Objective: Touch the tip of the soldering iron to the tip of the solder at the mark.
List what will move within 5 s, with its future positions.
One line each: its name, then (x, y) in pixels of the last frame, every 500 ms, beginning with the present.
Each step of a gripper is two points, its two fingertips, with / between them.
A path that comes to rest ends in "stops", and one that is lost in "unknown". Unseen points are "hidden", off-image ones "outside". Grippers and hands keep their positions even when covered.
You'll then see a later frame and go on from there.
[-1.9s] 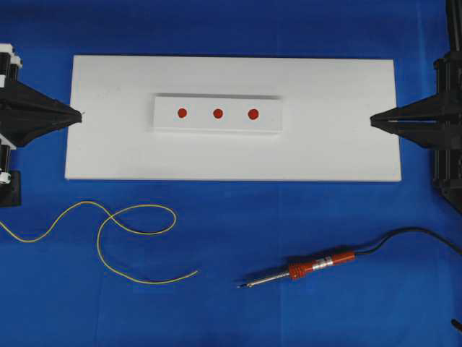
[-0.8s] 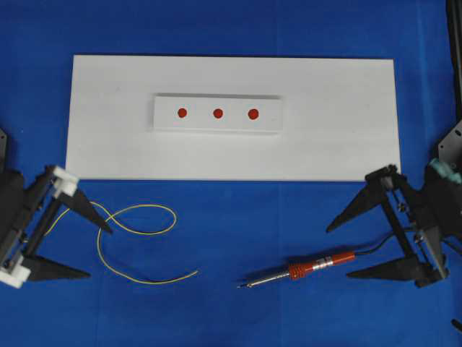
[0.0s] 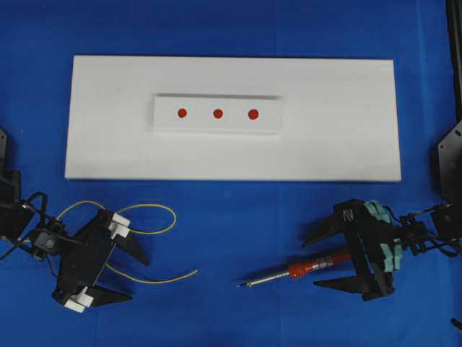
red-handled soldering iron: (302, 270) (302, 265) (302, 266) (299, 261) (296, 232) (290, 161) (286, 128) (280, 118) (278, 118) (278, 118) (266, 116)
yellow solder wire: (110, 235) (110, 230) (110, 231) (109, 231) (108, 219) (106, 189) (103, 174) stops
robot's left gripper: (147, 264)/(125, 305) (136, 271)/(132, 278) (138, 276)/(136, 280) (128, 274)/(126, 278) (129, 247)/(127, 251) (147, 176)/(147, 181) (153, 136)/(154, 141) (145, 136)/(145, 140) (143, 142)/(144, 146) stops
robot's right gripper: (318, 287)/(308, 242) (312, 268)/(310, 258) (311, 267)/(309, 261) (311, 265)/(310, 259) (306, 244)/(305, 237) (299, 166)/(300, 160) (294, 127)/(296, 122) (288, 127)/(290, 121) (286, 126)/(288, 121) (286, 126)/(288, 120) (276, 124)/(278, 118)

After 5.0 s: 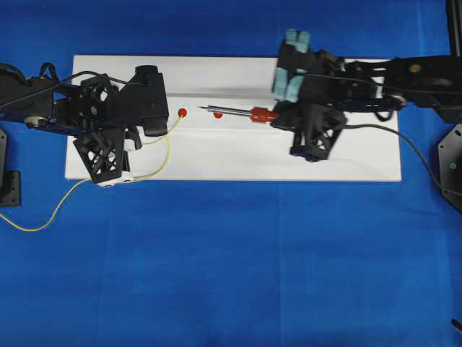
red-handled soldering iron: (265, 116) (242, 114) stops
robot's left gripper: (142, 145)/(142, 149) (142, 145)/(143, 149) (144, 145)/(144, 149) (142, 145)/(142, 149) (143, 143)/(143, 147) (145, 143)/(145, 147) (145, 143)/(145, 147) (145, 143)/(145, 147) (145, 143)/(145, 147) (145, 142)/(145, 146) (122, 133)/(122, 137)
robot's right gripper: (273, 123)/(274, 118) (250, 120)/(251, 115) stops

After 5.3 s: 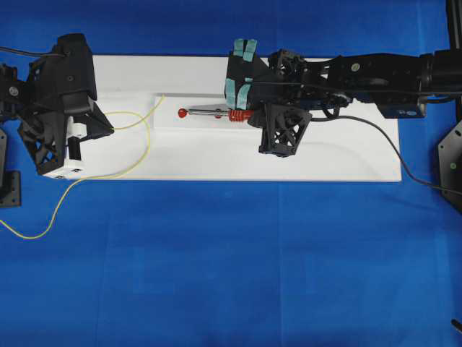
red-handled soldering iron: (241, 115) (270, 110) (284, 108) (295, 106) (299, 106) (292, 109) (281, 116) stops
yellow solder wire: (91, 166) (91, 166) (95, 166) (100, 167) (106, 168) stops
robot's left gripper: (113, 130)/(113, 135) (114, 131)/(114, 135) (117, 131)/(118, 136) (155, 135)/(155, 139) (183, 145)/(184, 149) stops
robot's right gripper: (249, 121)/(250, 116) (276, 118)/(277, 112) (298, 117)/(300, 111) (303, 114)/(305, 108) (307, 114)/(309, 108) (302, 117)/(304, 111) (289, 124)/(290, 119) stops

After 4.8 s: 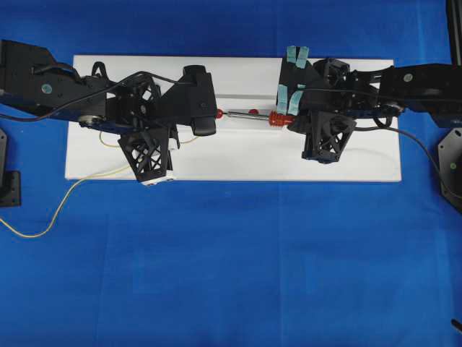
red-handled soldering iron: (282, 119) (282, 119) (282, 119) (282, 119) (282, 119) (280, 119) (310, 114) (327, 114) stops
yellow solder wire: (108, 168) (108, 168) (108, 168) (107, 167) (104, 167) (100, 166) (99, 166) (100, 166) (110, 166) (121, 166) (121, 166)
robot's left gripper: (181, 144)/(182, 148) (181, 144)/(182, 148) (181, 144)/(181, 148) (181, 144)/(182, 148) (169, 141)/(170, 145) (149, 134)/(150, 139) (149, 135)/(149, 139) (151, 135)/(151, 139) (195, 139)/(195, 143) (221, 146)/(221, 150) (221, 144)/(222, 148)
robot's right gripper: (290, 127)/(292, 122) (290, 127)/(292, 122) (290, 127)/(292, 122) (290, 127)/(292, 122) (290, 127)/(292, 122) (290, 127)/(292, 122) (315, 121)/(317, 115) (337, 124)/(339, 118) stops

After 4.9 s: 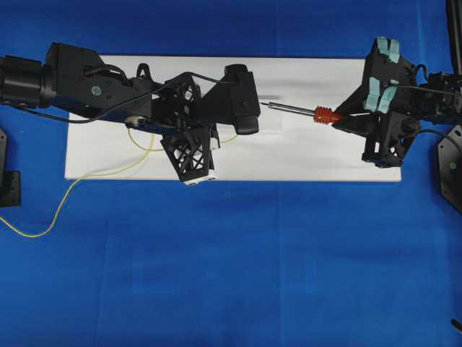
red-handled soldering iron: (328, 116) (321, 118) (319, 120) stops
robot's right gripper: (337, 125)/(338, 120) (329, 128)/(331, 123) stops

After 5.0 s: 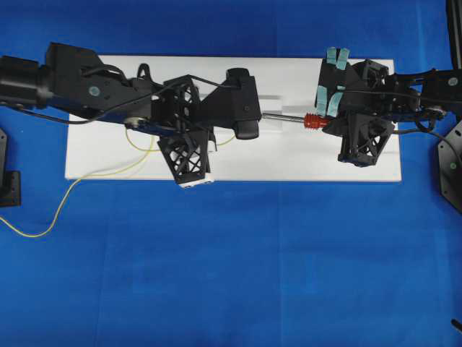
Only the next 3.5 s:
red-handled soldering iron: (317, 121) (317, 121) (319, 118) (347, 116) (337, 158) (317, 250) (298, 267) (293, 272)
yellow solder wire: (121, 166) (111, 167) (106, 167) (102, 169) (103, 189) (111, 234) stops
robot's left gripper: (216, 146)/(217, 150) (188, 144)/(189, 148) (179, 142)/(180, 146) (166, 140)/(166, 144) (159, 194)/(159, 198) (145, 281)/(144, 286) (147, 288)/(145, 292) (139, 260)/(127, 302)
robot's right gripper: (326, 130)/(328, 125) (326, 130)/(327, 124) (327, 126)/(328, 121) (358, 121)/(359, 115) (347, 172)/(347, 166) (326, 257)/(324, 251) (304, 274)/(303, 268) (303, 292)/(294, 254)

